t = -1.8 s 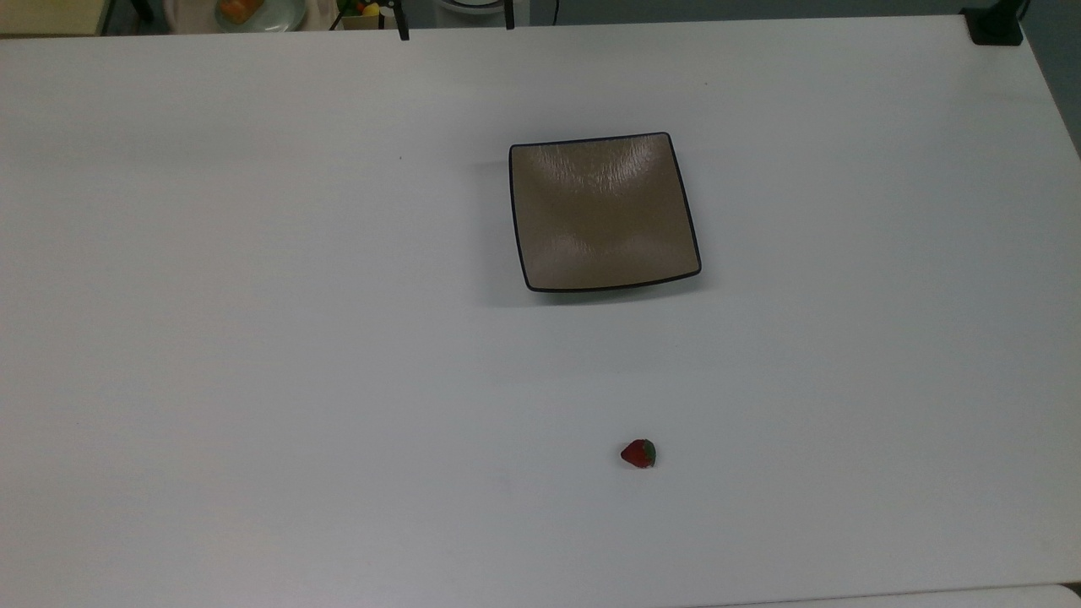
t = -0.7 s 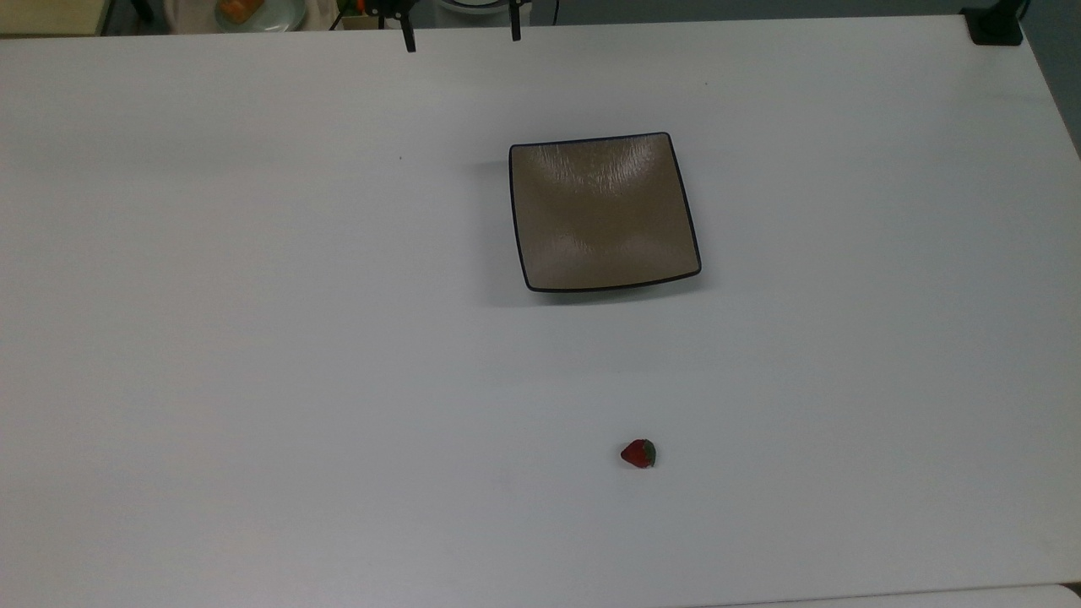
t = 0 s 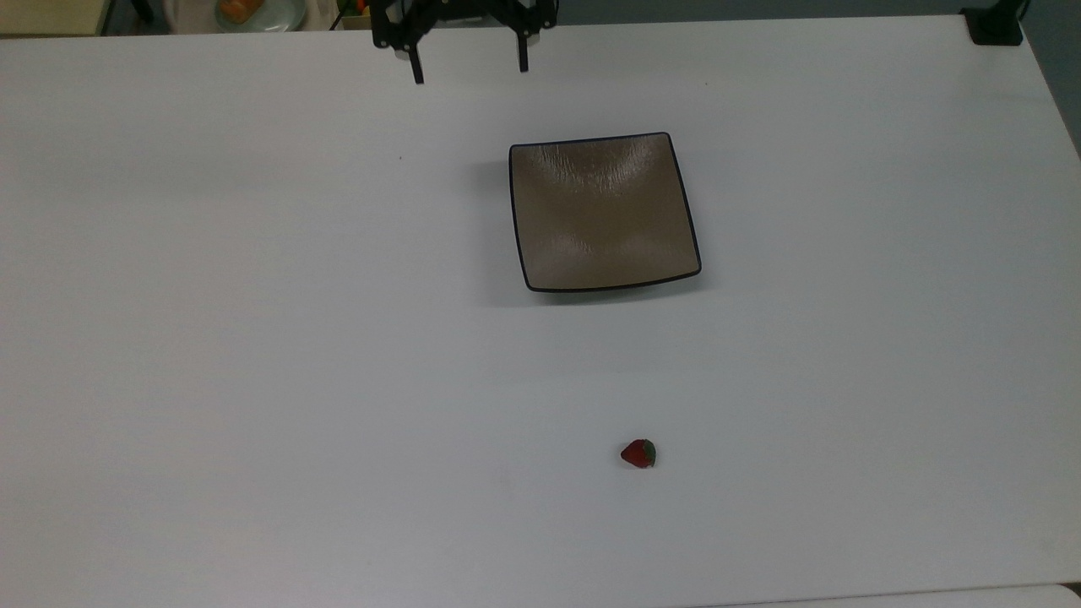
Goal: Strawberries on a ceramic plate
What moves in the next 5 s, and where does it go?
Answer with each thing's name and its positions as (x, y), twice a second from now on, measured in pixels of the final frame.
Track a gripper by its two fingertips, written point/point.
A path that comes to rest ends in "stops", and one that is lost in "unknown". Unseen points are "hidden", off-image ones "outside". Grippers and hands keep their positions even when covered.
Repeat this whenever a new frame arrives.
gripper: (427, 79)/(521, 69) (445, 119)/(540, 108) (446, 179)/(542, 175) (457, 246)/(546, 244) (505, 333)/(593, 331) (556, 388)/(643, 386) (585, 437)/(668, 432) (602, 456)/(680, 449) (610, 460)/(675, 453) (626, 464)/(659, 460) (627, 464)/(660, 460)

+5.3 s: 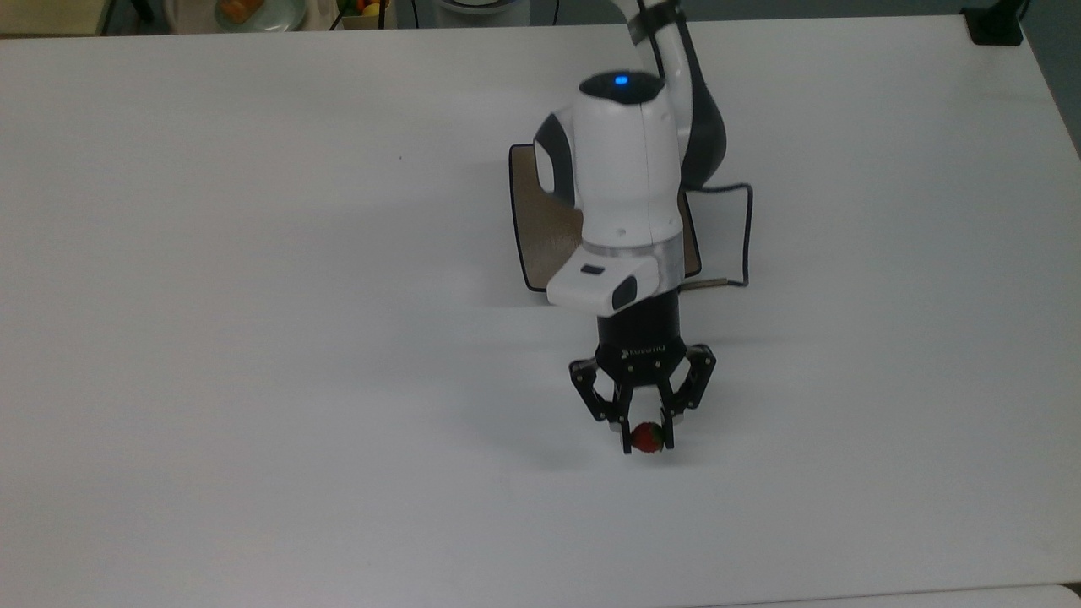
red strawberry: (649, 437) (605, 326) (557, 200) (537, 119) (544, 112) (566, 145) (581, 191) (594, 227) stops
gripper: (628, 447)/(664, 443) (586, 340)/(624, 339) (539, 213)/(576, 213) (514, 119)/(549, 113) (527, 121)/(558, 113) (550, 152)/(579, 143) (568, 202)/(597, 195) (583, 236)/(611, 229) (567, 237)/(630, 223) (567, 210)/(643, 195) (486, 107)/(572, 99)

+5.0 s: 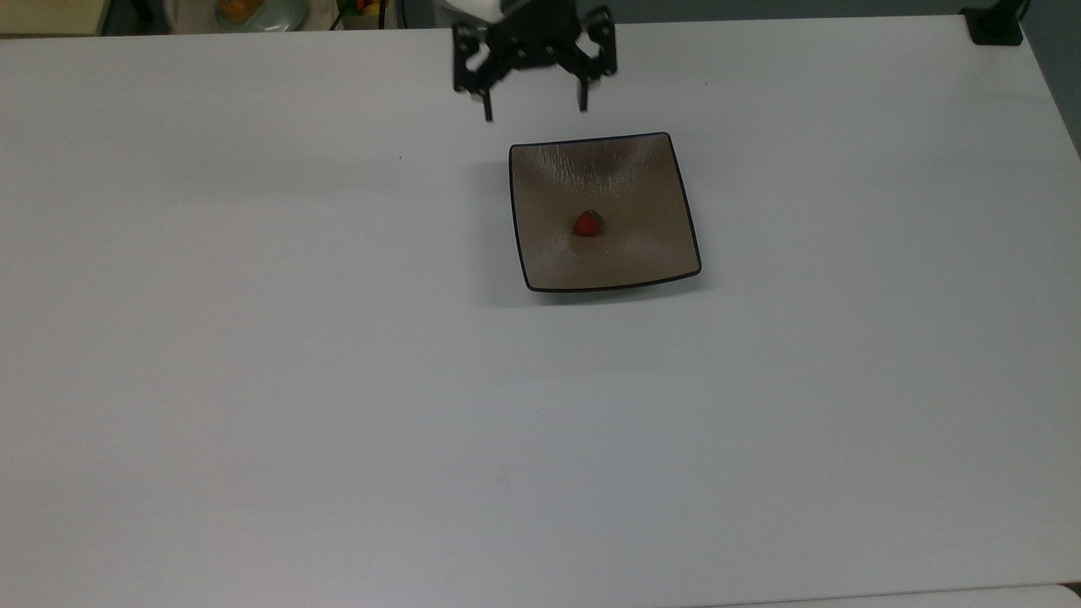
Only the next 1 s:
gripper: (493, 115)/(578, 107) (426, 51)/(515, 50) (412, 46)/(503, 46)

